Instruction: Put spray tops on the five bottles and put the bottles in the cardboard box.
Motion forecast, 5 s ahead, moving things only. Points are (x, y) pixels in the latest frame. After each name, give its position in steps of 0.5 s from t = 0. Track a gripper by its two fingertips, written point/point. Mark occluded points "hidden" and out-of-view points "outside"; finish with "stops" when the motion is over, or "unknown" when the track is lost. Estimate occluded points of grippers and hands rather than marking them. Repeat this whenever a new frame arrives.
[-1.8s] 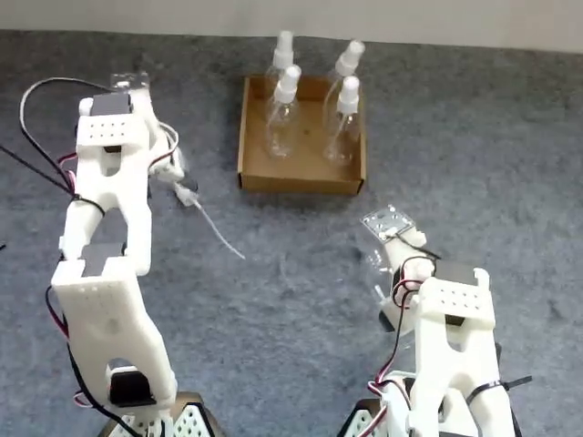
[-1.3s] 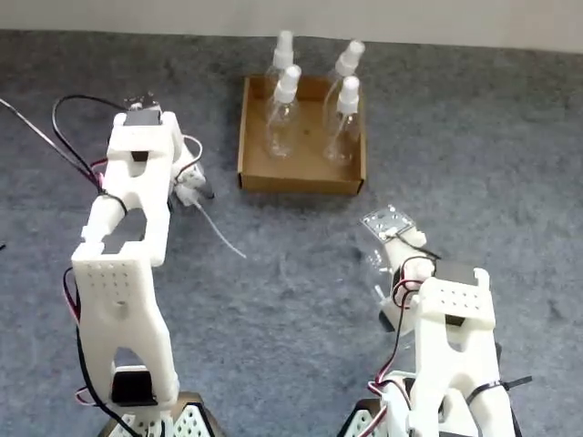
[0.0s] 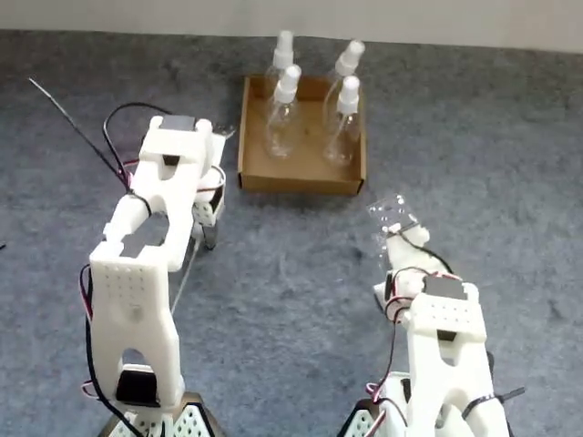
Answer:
left gripper: (177, 239)/(210, 248) (185, 242)/(216, 255) (189, 242)/(217, 252) stops
right gripper: (382, 310)/(421, 288) (374, 308)/(414, 286) (359, 307)/(399, 282) (353, 305)/(391, 280) stops

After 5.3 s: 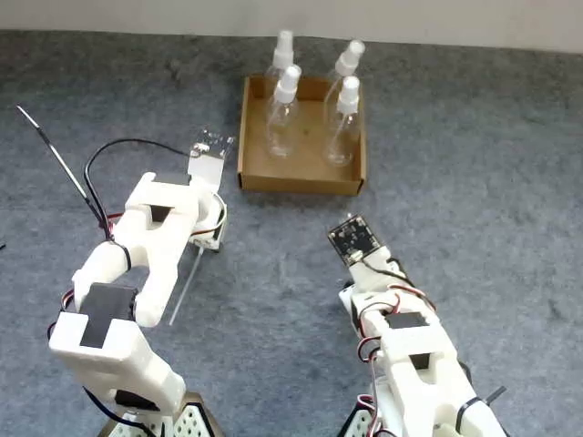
clear plastic bottle: hidden hidden hidden hidden hidden hidden hidden hidden (343, 259) (323, 262) (315, 268)
left gripper: (192, 242)/(217, 251) (192, 242)/(217, 251) (192, 242)/(217, 251) (192, 242)/(217, 251) (192, 242)/(217, 251) (192, 242)/(217, 251) (192, 242)/(217, 251) (192, 242)/(217, 251) (192, 242)/(217, 251) (168, 212)/(193, 218) (158, 211)/(185, 216)
right gripper: (353, 305)/(391, 280) (353, 305)/(391, 280) (356, 308)/(393, 284) (362, 315)/(400, 291) (368, 322)/(406, 299) (364, 314)/(402, 293) (359, 303)/(396, 283) (357, 305)/(395, 285) (319, 265)/(359, 245) (295, 281)/(334, 252) (287, 291)/(325, 260)

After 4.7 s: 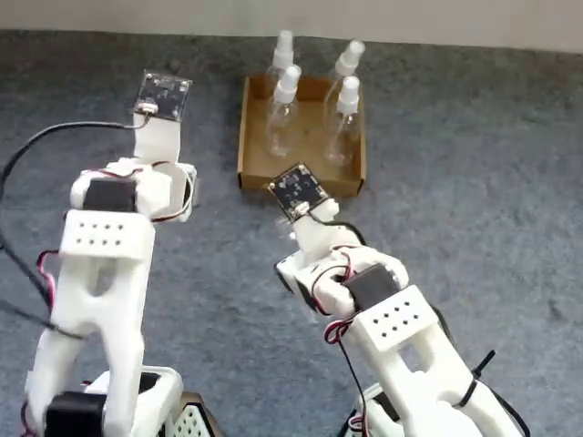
white spray top with tube: hidden hidden (170, 266) (167, 264) (164, 231) (158, 202) (148, 194) (152, 189) (166, 195) (192, 204) (213, 210)
clear plastic bottle: (315, 264) (315, 271) (315, 279) (315, 279) (293, 282) (239, 294) (229, 299) (232, 302) (236, 298) (242, 286) (255, 267)
left gripper: (159, 200)/(184, 205) (158, 218)/(186, 224) (157, 237)/(188, 242) (163, 238)/(188, 245) (158, 201)/(182, 206) (139, 172)/(171, 170) (121, 170)/(155, 163) (126, 166)/(159, 159) (141, 172)/(175, 167) (169, 181)/(201, 178) (191, 187)/(223, 186)
right gripper: (285, 287)/(324, 255) (287, 295)/(326, 263) (290, 302)/(327, 270) (290, 302)/(327, 270) (267, 303)/(303, 270) (205, 305)/(237, 270) (194, 307)/(225, 272) (198, 310)/(229, 274) (202, 307)/(234, 271) (206, 293)/(238, 254) (216, 270)/(248, 227)

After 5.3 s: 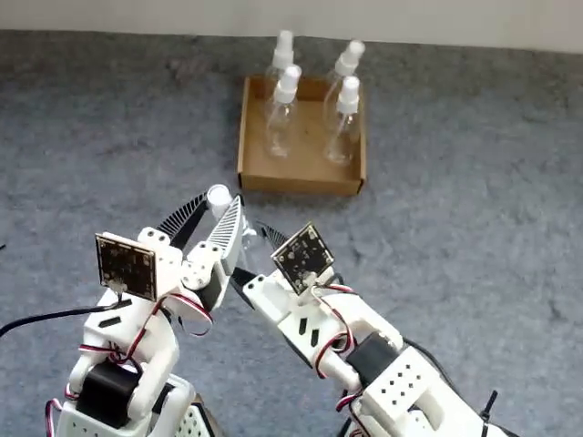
white spray top with tube: (230, 217) (231, 213) (235, 219) (236, 221) (237, 220) (250, 209) (269, 130) (271, 84) (263, 117) (289, 113) (302, 83)
clear plastic bottle: (261, 265) (261, 264) (260, 268) (260, 269) (260, 269) (274, 261) (281, 195) (275, 156) (266, 180) (283, 168) (292, 134)
left gripper: (209, 192)/(240, 195) (209, 198)/(254, 204) (180, 185)/(222, 189) (176, 171)/(216, 173) (189, 165)/(228, 169) (180, 165)/(217, 168) (196, 176)/(232, 182) (222, 189)/(263, 202) (231, 196)/(275, 220) (231, 197)/(275, 219) (212, 192)/(242, 201)
right gripper: (224, 263)/(256, 222) (226, 261)/(258, 219) (223, 262)/(257, 225) (223, 262)/(256, 227) (223, 262)/(256, 227) (237, 253)/(274, 222) (248, 179)/(297, 157) (243, 132)/(300, 117) (233, 159)/(290, 145) (253, 149)/(310, 136) (264, 111)/(318, 100)

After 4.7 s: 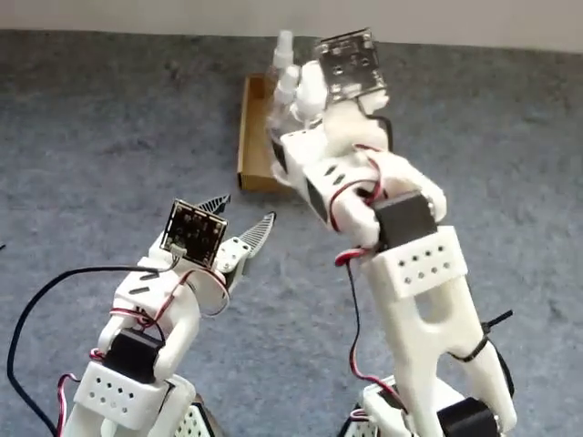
white spray top with tube: (309, 96) (298, 75) (286, 81) (281, 102) (283, 118) (283, 125) (283, 130) hidden hidden hidden hidden
clear plastic bottle: (297, 149) (288, 124) (281, 127) (280, 144) (281, 153) (281, 158) (279, 160) hidden hidden (279, 160) (279, 160)
left gripper: (230, 197)/(274, 214) (200, 188)/(221, 193) stops
right gripper: (270, 130)/(326, 118) (261, 97)/(312, 87) (254, 101)/(305, 89) (254, 123)/(302, 112) (258, 133)/(304, 121) (259, 143)/(304, 130) (259, 150)/(308, 134) (258, 156)/(313, 132) (258, 165)/(318, 130) (253, 126)/(318, 94) (275, 139)/(346, 109)

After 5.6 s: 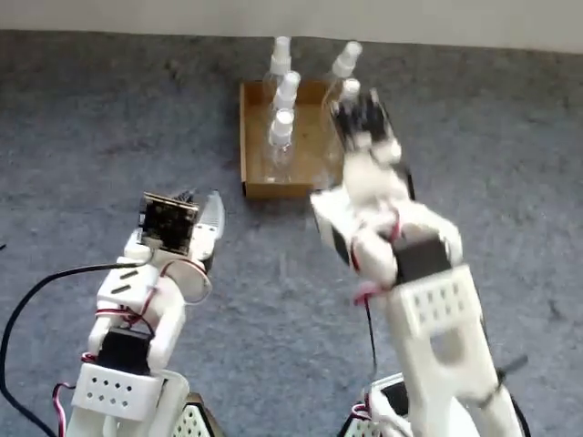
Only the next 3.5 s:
left gripper: (194, 189)/(216, 191) (148, 213)/(167, 212) (151, 262)/(168, 262) (153, 277)/(170, 278) stops
right gripper: (323, 196)/(400, 165) (328, 271)/(364, 254) (344, 303)/(363, 291) (350, 320)/(367, 309) stops

